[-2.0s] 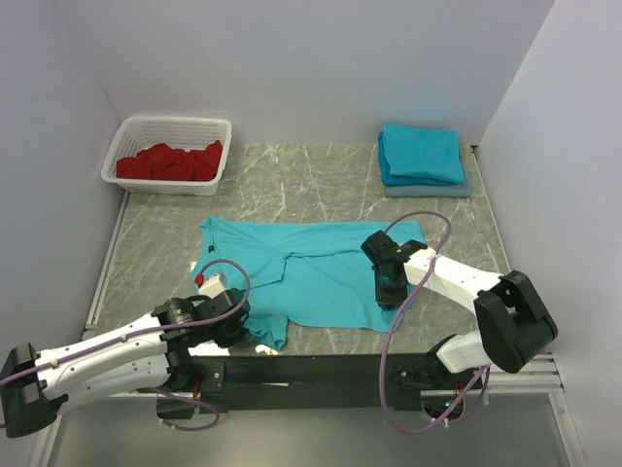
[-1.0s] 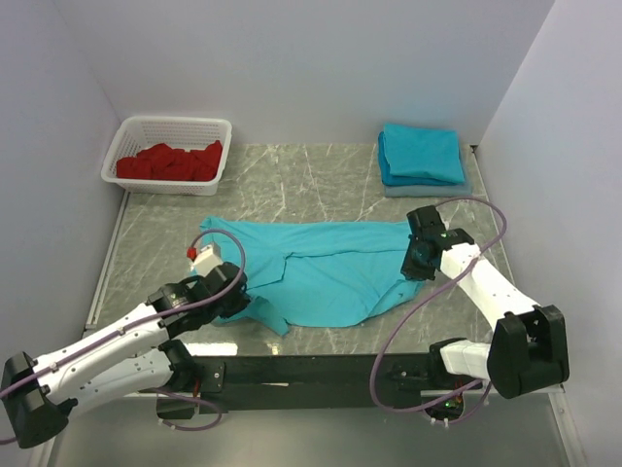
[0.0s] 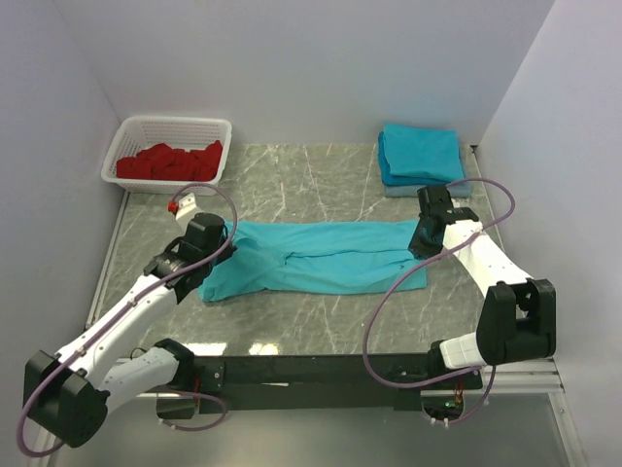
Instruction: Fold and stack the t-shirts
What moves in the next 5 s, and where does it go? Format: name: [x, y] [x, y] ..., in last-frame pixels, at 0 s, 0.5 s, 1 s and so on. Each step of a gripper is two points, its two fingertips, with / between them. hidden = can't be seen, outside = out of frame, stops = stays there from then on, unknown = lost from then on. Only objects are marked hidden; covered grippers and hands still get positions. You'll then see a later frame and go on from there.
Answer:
turquoise t-shirt: [310, 258] [309, 255] [309, 255] [309, 255] [328, 245] [338, 250] [330, 244] [329, 237] stops
robot's left gripper: [228, 242]/[228, 242] [225, 230]/[225, 230] [218, 235]/[225, 230] [222, 236]/[246, 218] [256, 233]/[275, 217] [290, 195]/[310, 184] [306, 175]/[325, 166] [303, 160]/[320, 155] [301, 143]/[321, 143] [297, 292]/[321, 292] [304, 322]/[325, 320]
robot's right gripper: [418, 256]/[418, 256] [422, 251]/[422, 251] [410, 239]/[429, 248] [389, 228]/[414, 236] [363, 236]/[387, 241] [351, 281]/[376, 284] [304, 322]/[325, 314] [312, 292]/[338, 286] [361, 271]/[389, 277] [371, 295]/[394, 302] [378, 304]/[390, 309]

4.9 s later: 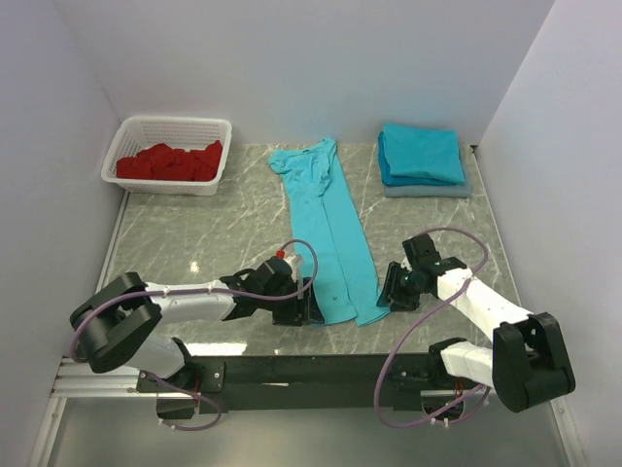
turquoise t-shirt: [328, 236] [328, 236] [327, 245] [326, 243] [325, 225] [324, 216] [324, 213] [324, 213] [324, 213] [324, 213] [324, 220]
robot's left gripper: [301, 323]/[323, 320] [311, 325]/[313, 325] [304, 337]/[304, 337] [309, 326]/[309, 326] [307, 254]/[307, 254] [300, 221]/[300, 221] [293, 223]/[300, 220] [277, 210]/[303, 201] [281, 270]/[305, 262] [290, 269]/[298, 266] [295, 271]/[295, 271]
robot's right gripper: [378, 303]/[390, 308] [383, 310]/[385, 311] [371, 334]/[371, 334] [366, 313]/[366, 313] [360, 247]/[360, 247] [354, 211]/[354, 211] [353, 208]/[354, 209] [348, 206]/[370, 215] [359, 253]/[380, 262] [363, 258]/[371, 262] [363, 266]/[363, 266]

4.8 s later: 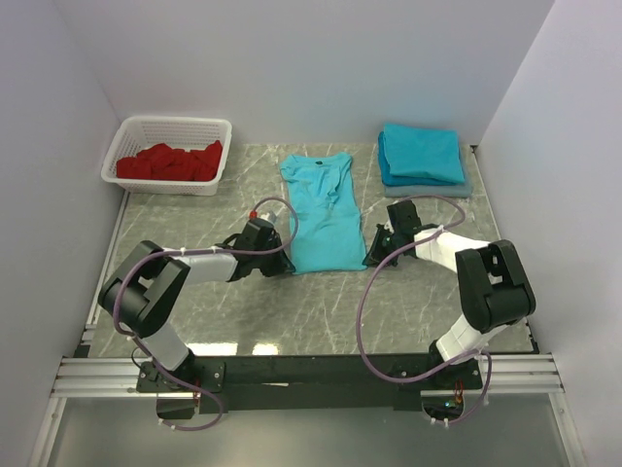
turquoise t-shirt: [324, 213] [324, 235] [322, 240] [322, 228] [322, 217] [320, 214] [319, 215] [319, 215] [319, 215] [312, 217] [315, 209]
robot's left gripper: [294, 269]/[294, 269] [293, 301]/[293, 301] [297, 287]/[297, 287] [282, 216]/[282, 216] [279, 193]/[279, 193] [278, 187]/[278, 187] [263, 191]/[285, 178] [251, 206]/[275, 193] [228, 223]/[253, 208] [209, 228]/[235, 212] [193, 238]/[219, 219]
robot's right gripper: [364, 263]/[365, 263] [371, 291]/[371, 291] [372, 264]/[372, 264] [364, 206]/[364, 206] [359, 179]/[359, 179] [349, 170]/[349, 170] [339, 170]/[357, 180] [344, 198]/[366, 203] [339, 210]/[355, 212] [331, 217]/[335, 217] [332, 196]/[332, 196]

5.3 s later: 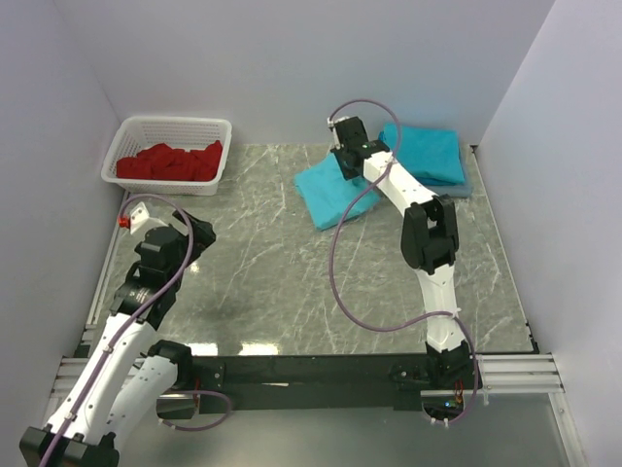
turquoise t-shirt: [336, 191] [369, 174] [389, 157] [393, 139] [399, 120] [408, 124] [417, 138] [424, 147] stops
robot's left gripper: [183, 246]/[208, 224] [168, 257]/[192, 232] [156, 263]/[180, 236] [153, 264]/[176, 235] [150, 263]/[171, 234] [151, 263]/[172, 233] [153, 262]/[174, 232] [152, 259]/[174, 229] [154, 258]/[176, 229] [157, 256]/[178, 227] [158, 252]/[179, 223]
robot's right gripper: [353, 172]/[353, 172] [382, 150]/[382, 150] [398, 136]/[398, 136] [402, 113]/[402, 113] [408, 101]/[408, 101] [426, 106]/[426, 106] [435, 124]/[435, 124] [432, 130]/[455, 130] [426, 142]/[450, 143] [405, 164]/[431, 161] [417, 137]/[447, 140]

